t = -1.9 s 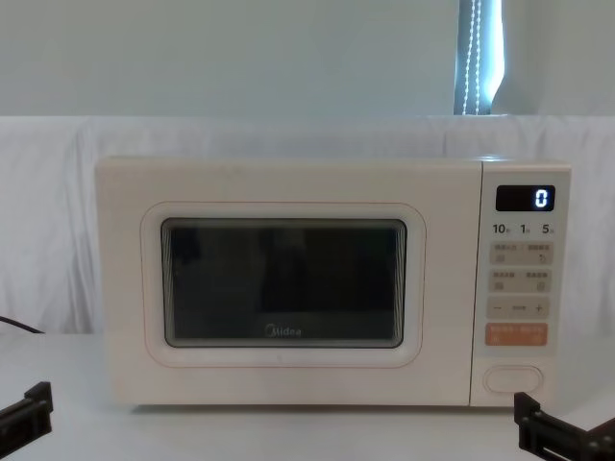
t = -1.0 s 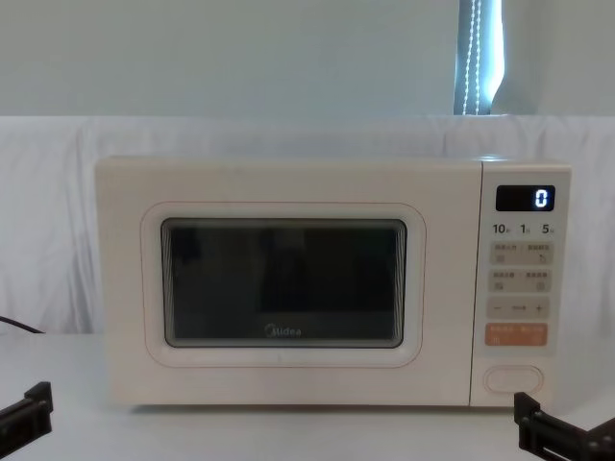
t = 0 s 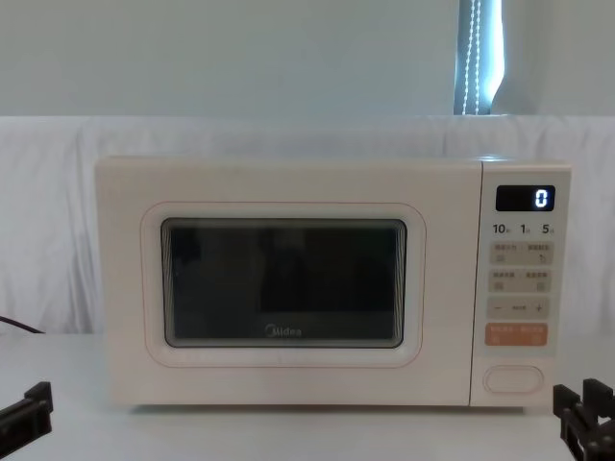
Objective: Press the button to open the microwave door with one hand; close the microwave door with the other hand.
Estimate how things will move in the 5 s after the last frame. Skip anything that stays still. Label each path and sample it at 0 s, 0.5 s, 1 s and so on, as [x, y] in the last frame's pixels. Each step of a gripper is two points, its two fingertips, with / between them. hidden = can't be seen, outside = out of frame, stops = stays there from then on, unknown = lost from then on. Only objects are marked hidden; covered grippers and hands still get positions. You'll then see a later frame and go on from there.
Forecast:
right gripper: [560, 396]/[590, 390] [574, 396]/[583, 394] [571, 396]/[580, 395] [551, 396]/[559, 395] [542, 386]/[551, 385] [533, 381]/[541, 380] [529, 376]/[537, 376] [525, 377]/[532, 376] [522, 375]/[530, 374] [519, 375]/[527, 374] [517, 375]/[524, 374]

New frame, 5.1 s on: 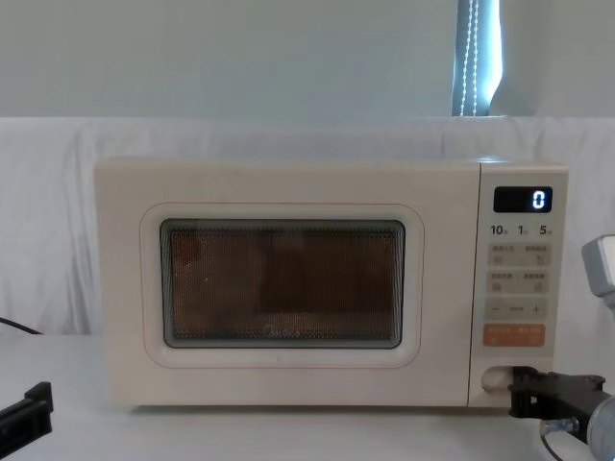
cream microwave door with window: [287, 282] [286, 305] [211, 328] [147, 334] stops
left gripper: [44, 394]/[0, 401] [44, 394]/[0, 401] [44, 394]/[0, 401] [44, 394]/[0, 401] [44, 394]/[0, 401] [44, 394]/[0, 401] [42, 393]/[0, 401] [36, 393]/[0, 399] [30, 392]/[0, 398] outside outside
right gripper: [516, 376]/[524, 375] [518, 376]/[526, 375] [526, 374]/[533, 373] [535, 370]/[543, 369] [545, 367]/[553, 366] [553, 370]/[562, 369] [562, 376]/[571, 376] stops

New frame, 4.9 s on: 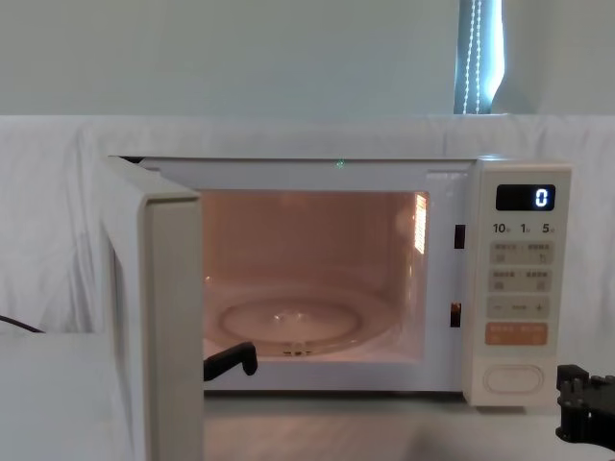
cream microwave door with window: [147, 334] [147, 334] [147, 334] [150, 334] [157, 333] [220, 324] [268, 315] [284, 306] [287, 299] [289, 292] [291, 287]
left gripper: outside outside [11, 321]/[7, 322] [50, 260]/[41, 261] [108, 216]/[99, 218] [189, 217]/[181, 219] [259, 216]/[252, 218] [299, 212]/[292, 214] [315, 206]/[308, 208] [331, 200]/[325, 202] [338, 195]/[331, 197]

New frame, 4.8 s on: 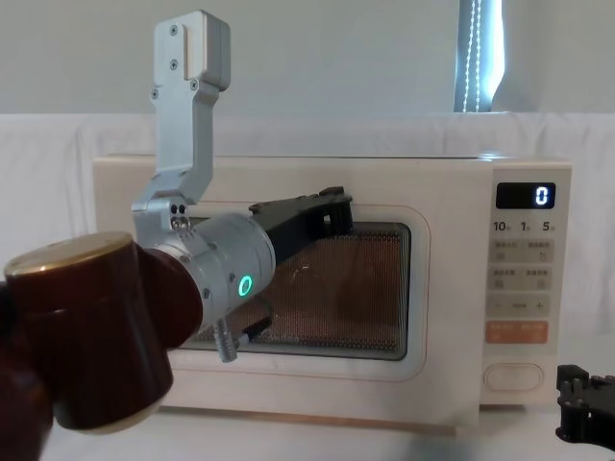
left gripper: [341, 197]/[334, 199] [333, 191]/[327, 193] [329, 188]/[322, 190] [330, 187]/[324, 189] [331, 188]/[325, 190] [331, 191]/[324, 193] [310, 211]/[303, 213] [250, 241]/[242, 243] [169, 294]/[161, 296] [133, 327]/[124, 329] [119, 344]/[110, 346]

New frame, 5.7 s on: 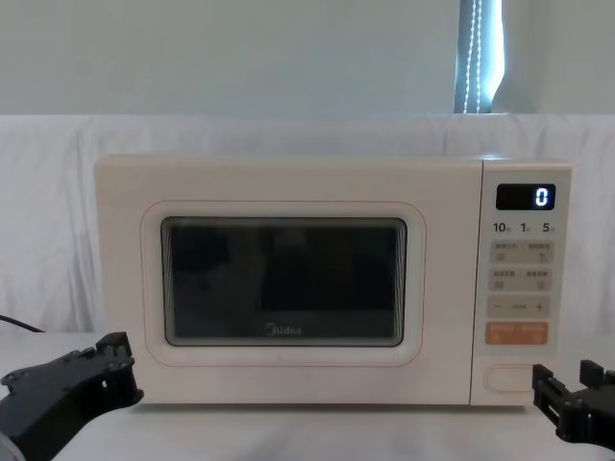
left gripper: [122, 343]/[113, 345] [122, 343]/[113, 345] [144, 339]/[98, 345] [161, 336]/[83, 347] [167, 335]/[76, 348] stops
right gripper: [539, 376]/[586, 371] [521, 377]/[604, 370] stops

